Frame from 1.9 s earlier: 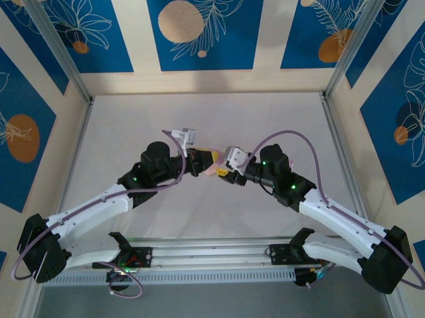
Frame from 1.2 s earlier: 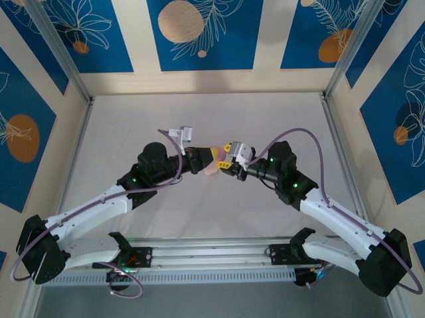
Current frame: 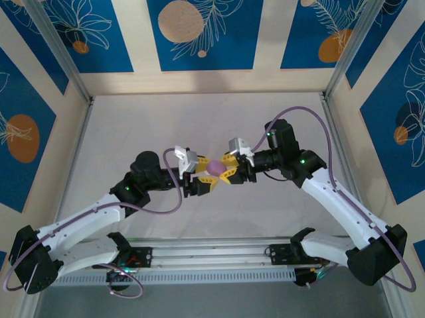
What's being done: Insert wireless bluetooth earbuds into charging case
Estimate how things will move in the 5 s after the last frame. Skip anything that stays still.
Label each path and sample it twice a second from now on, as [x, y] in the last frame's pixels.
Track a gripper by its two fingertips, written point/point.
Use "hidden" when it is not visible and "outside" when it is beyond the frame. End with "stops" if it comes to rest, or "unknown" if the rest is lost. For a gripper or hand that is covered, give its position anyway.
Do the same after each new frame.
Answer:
purple charging case: [216, 168] [217, 169] [218, 166] [218, 166] [217, 167] [213, 168] [214, 169] [214, 168] [211, 165] [208, 161] [208, 161]
robot's left gripper: [213, 165]/[217, 178] [214, 168]/[216, 176] [214, 168]/[216, 174] [215, 169]/[217, 175] [215, 166]/[218, 176] [216, 167]/[219, 178] [215, 169]/[218, 180] [215, 171]/[218, 179] [211, 166]/[215, 173] [208, 162]/[212, 169] [208, 162]/[212, 169]
robot's right gripper: [220, 171]/[221, 162] [221, 172]/[221, 163] [224, 170]/[225, 158] [224, 161]/[225, 154] [223, 158]/[223, 156] [220, 159]/[220, 157] [220, 159]/[221, 157] [220, 160]/[221, 157] [229, 148]/[236, 137] [296, 140]/[304, 145] [300, 172]/[306, 178]

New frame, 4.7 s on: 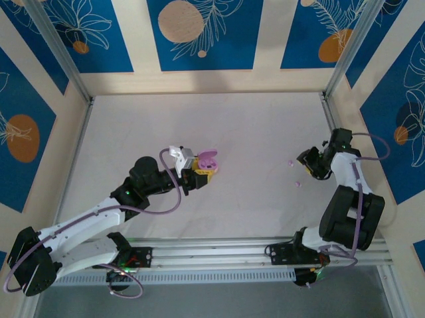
purple earbud: [297, 184] [297, 184] [296, 186] [295, 188] [292, 187] [288, 186] [273, 183] [259, 181] stops
robot's right gripper: [304, 163]/[311, 170] [299, 174]/[305, 181] [298, 179]/[303, 186] [296, 182]/[302, 189] [297, 185]/[301, 189] [293, 184]/[295, 186] [260, 176]/[262, 176] stops

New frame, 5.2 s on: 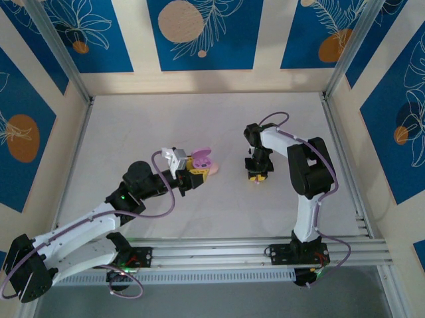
purple earbud: [257, 182] [250, 172] [236, 151] [230, 141] [215, 149] [205, 155] [202, 158] [201, 158] [201, 157] [199, 156] [195, 156]
robot's left gripper: [203, 161]/[207, 168] [203, 162]/[207, 168] [198, 157]/[203, 164] [199, 159]/[204, 165] [206, 155]/[211, 162] [207, 154]/[212, 161] [207, 154]/[212, 161] [207, 154]/[212, 160] [207, 154]/[212, 160] [204, 151]/[209, 157] [199, 153]/[204, 159]
robot's right gripper: [258, 178]/[263, 178] [252, 167]/[255, 168] [229, 137]/[230, 140] [229, 133]/[230, 136] [215, 140]/[216, 141] [204, 148]/[206, 149] [202, 150]/[204, 150] [204, 149]/[207, 150] [204, 148]/[209, 149] [217, 141]/[222, 140] [286, 134]/[291, 138]

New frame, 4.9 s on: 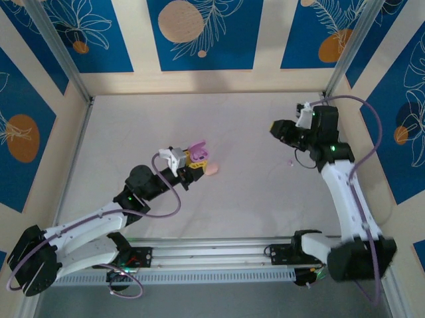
purple earbud: [291, 163] [291, 163] [291, 163] [291, 164] [292, 165] [287, 162] [269, 154] [258, 148] [249, 141] [240, 139] [233, 143]
robot's right gripper: [276, 126]/[282, 129] [294, 155]/[300, 158] [294, 159]/[300, 161] [294, 162]/[298, 163] [294, 162]/[298, 164] [291, 161]/[294, 162] [272, 149]/[274, 150] [258, 143]/[261, 144] [249, 136]/[251, 137] [241, 130]/[244, 131] [233, 133]/[235, 133]

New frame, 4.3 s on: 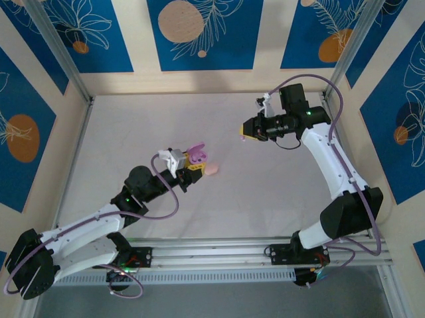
purple earbud: [243, 138] [236, 142] [229, 146] [221, 150] [212, 154] [207, 155] stops
robot's right gripper: [244, 132]/[246, 133] [236, 131]/[238, 131] [227, 137]/[229, 137] [218, 145]/[220, 145] [207, 149]/[209, 149] [205, 148]/[207, 148] [204, 147]/[205, 147] [204, 147]/[206, 146] [204, 143]/[205, 142] [206, 145]/[208, 144] [206, 146]/[210, 145]

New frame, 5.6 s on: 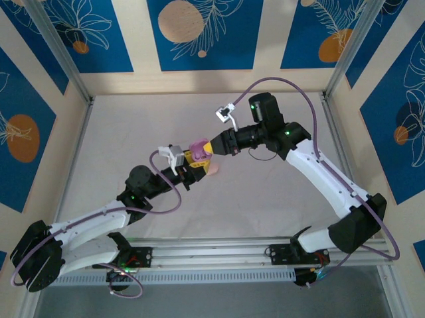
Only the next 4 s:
robot's right gripper: [206, 145]/[207, 144] [204, 145]/[206, 144] [204, 146]/[207, 145] [205, 146]/[208, 145] [208, 143]/[212, 142] [216, 129]/[221, 128] [203, 139]/[210, 141] [208, 148]/[213, 150] [204, 153]/[206, 156]

